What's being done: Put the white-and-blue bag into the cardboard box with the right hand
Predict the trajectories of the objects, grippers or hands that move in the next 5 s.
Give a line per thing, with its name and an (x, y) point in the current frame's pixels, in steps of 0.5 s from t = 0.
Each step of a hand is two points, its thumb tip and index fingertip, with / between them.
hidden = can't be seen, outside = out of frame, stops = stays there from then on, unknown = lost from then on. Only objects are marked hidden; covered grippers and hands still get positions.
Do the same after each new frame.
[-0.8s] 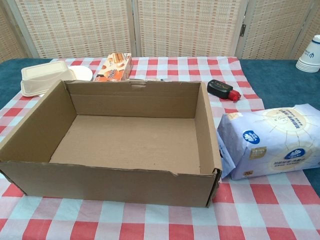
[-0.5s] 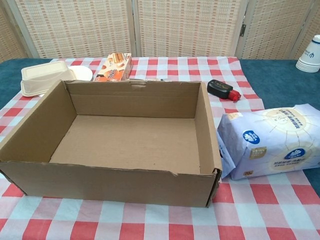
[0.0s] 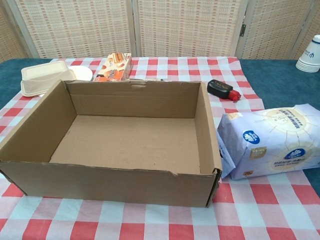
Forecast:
white-and-blue tissue bag: (277, 142) (277, 142) (277, 142) (277, 142) (277, 142) (279, 138) (305, 110) (274, 47) (178, 59) (138, 83) (139, 111)
right robot hand: outside outside outside (299, 154)/(255, 97) (290, 161)/(251, 109) (291, 156)/(259, 109) (314, 127)/(290, 76) (293, 64)/(264, 14) (190, 79)/(160, 16) (145, 101)/(118, 43) (142, 114)/(112, 57)

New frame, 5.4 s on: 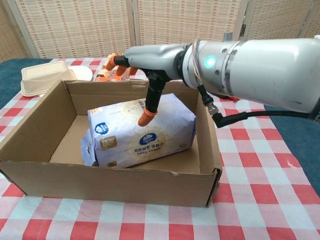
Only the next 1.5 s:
right robot hand: (140, 124)/(107, 68) (202, 89)/(179, 31) (303, 54)/(302, 0) outside

